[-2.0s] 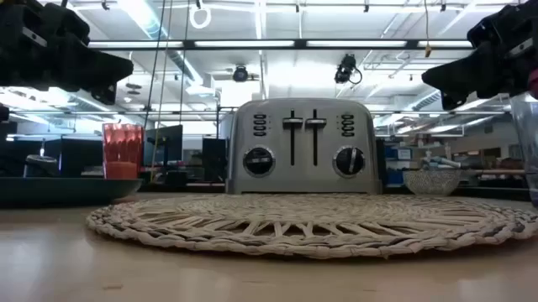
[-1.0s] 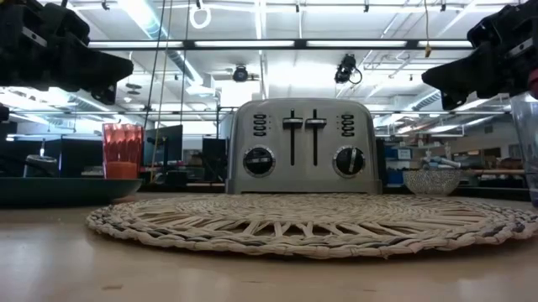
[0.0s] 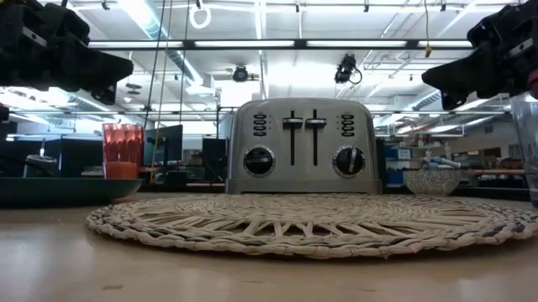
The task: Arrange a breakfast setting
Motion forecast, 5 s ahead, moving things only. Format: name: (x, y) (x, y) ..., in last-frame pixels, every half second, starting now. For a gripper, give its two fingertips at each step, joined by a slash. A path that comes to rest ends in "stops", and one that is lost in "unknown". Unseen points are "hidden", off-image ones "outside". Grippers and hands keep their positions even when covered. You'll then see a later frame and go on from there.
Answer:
orange translucent cup: (123, 159) (123, 159) (123, 159) (123, 159) (123, 159) (123, 159) (123, 159) (118, 157) (118, 148) (142, 106) (167, 59)
robot's left gripper: (135, 70)/(132, 67) (135, 70)/(132, 67) (132, 29)/(128, 23) (173, 42)/(173, 38) (177, 47)/(180, 46) (133, 89)/(142, 90) (125, 122)/(138, 126) (127, 132)/(136, 135) (126, 133)/(127, 133) (142, 89)/(143, 89) (162, 14)/(162, 12)

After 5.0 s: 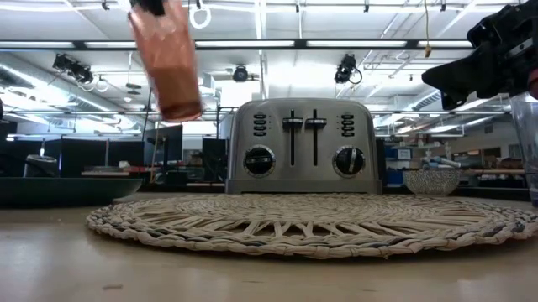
orange translucent cup: (167, 59) (251, 62) (326, 93) (343, 115) (351, 127) (354, 132) (357, 137) (364, 138) stops
robot's left gripper: (162, 14)/(162, 12) (246, 6)/(246, 5) (307, 56)/(306, 56) (322, 74)/(321, 73) (323, 89)/(322, 89) (325, 100)/(323, 99) (334, 97)/(329, 96) (336, 69)/(330, 66) outside outside outside
robot's right gripper: (422, 76)/(418, 79) (421, 61)/(417, 65) (423, 12)/(420, 17) (388, 11)/(386, 15) (374, 37)/(372, 42) (372, 42)/(368, 49) (377, 37)/(371, 46) (380, 38)/(378, 47) (394, 97)/(403, 99) (413, 159)/(424, 154) (416, 184)/(426, 179)

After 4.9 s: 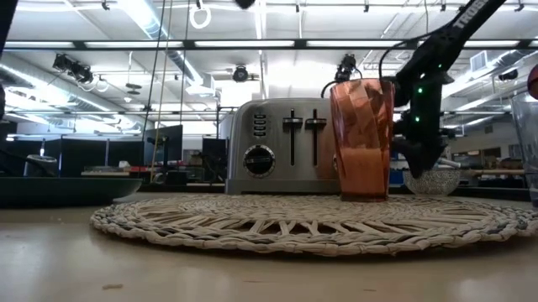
black and white patterned bowl: (431, 182) (429, 170) (427, 159) (423, 138) (396, 83) (357, 16) hidden (264, 78) (270, 133) (289, 161) (297, 172)
robot's left gripper: outside (227, 22)/(214, 6) (220, 1)/outside outside outside outside outside stops
robot's right gripper: (415, 179)/(426, 174) (418, 188)/(425, 185) (419, 172)/(420, 171) (406, 138)/(407, 138) (380, 81)/(381, 81) outside outside outside (308, 151)/(305, 150) (327, 173)/(324, 172) (337, 174)/(327, 173)

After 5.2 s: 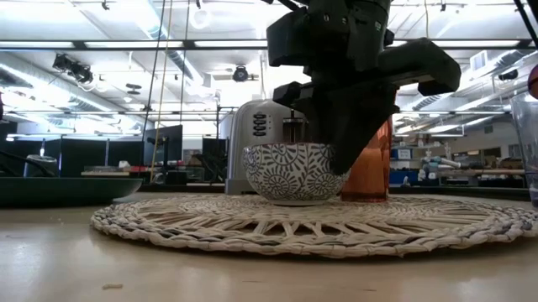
dark green plate: (54, 191) (54, 191) (54, 191) (54, 191) (54, 191) (54, 191) (75, 170) (101, 144) (115, 142) (124, 147) (147, 123)
robot's left gripper: outside outside outside (153, 35)/(149, 26) (99, 136)/(97, 132) (93, 184)/(93, 186) (95, 192)/(95, 193) (90, 124)/(88, 123) outside (3, 140)/outside (24, 119)/(13, 119)
robot's right gripper: (341, 174)/(325, 172) (317, 75)/(299, 78) (314, 20)/(323, 22) (323, 40)/(332, 39) (319, 24)/(326, 24) (317, 20)/(325, 21) (318, 20)/(325, 20) (326, 6)/(329, 7) outside stops

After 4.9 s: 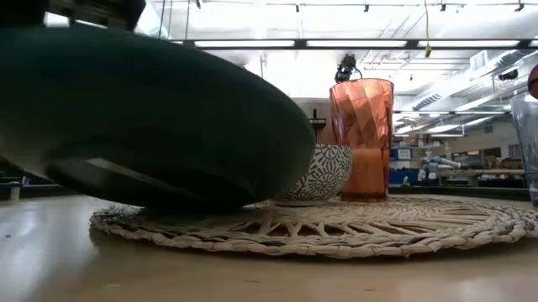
dark green plate: (141, 120) (168, 137) (155, 194) stops
robot's left gripper: (1, 115)/outside (45, 130)/(30, 130) (54, 117)/outside (125, 37)/(91, 24) (169, 72)/(152, 66) (172, 73)/(156, 67) (173, 72)/(157, 66) (173, 72)/(157, 66) (173, 72)/(157, 66) (173, 72)/(157, 66) (177, 69)/(162, 62)
robot's right gripper: outside outside (356, 26)/(353, 32) (367, 77)/(360, 82) (376, 104)/(370, 107) (382, 108)/(380, 109) (376, 108)/(374, 109) (374, 109)/(372, 109) (375, 108)/(367, 110) (374, 90)/(365, 94) (343, 56)/(353, 57)

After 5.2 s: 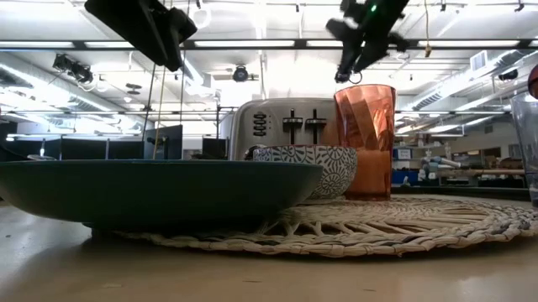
slice of toast: hidden hidden hidden hidden (337, 77) (321, 37) hidden hidden (160, 109) hidden hidden
robot's left gripper: (177, 70)/(162, 62) (173, 68)/(160, 59) (171, 67)/(158, 57) (171, 67)/(157, 57) (161, 75)/(146, 66) (182, 47)/(173, 39) (173, 4)/outside outside outside outside outside
robot's right gripper: (340, 72)/(353, 73) (330, 107)/(343, 107) (328, 116)/(340, 116) (328, 115)/(333, 115) (328, 88)/(329, 88) (320, 19)/(321, 19) outside outside (158, 54)/(159, 52) (153, 90)/(163, 76) (173, 58)/(187, 66)

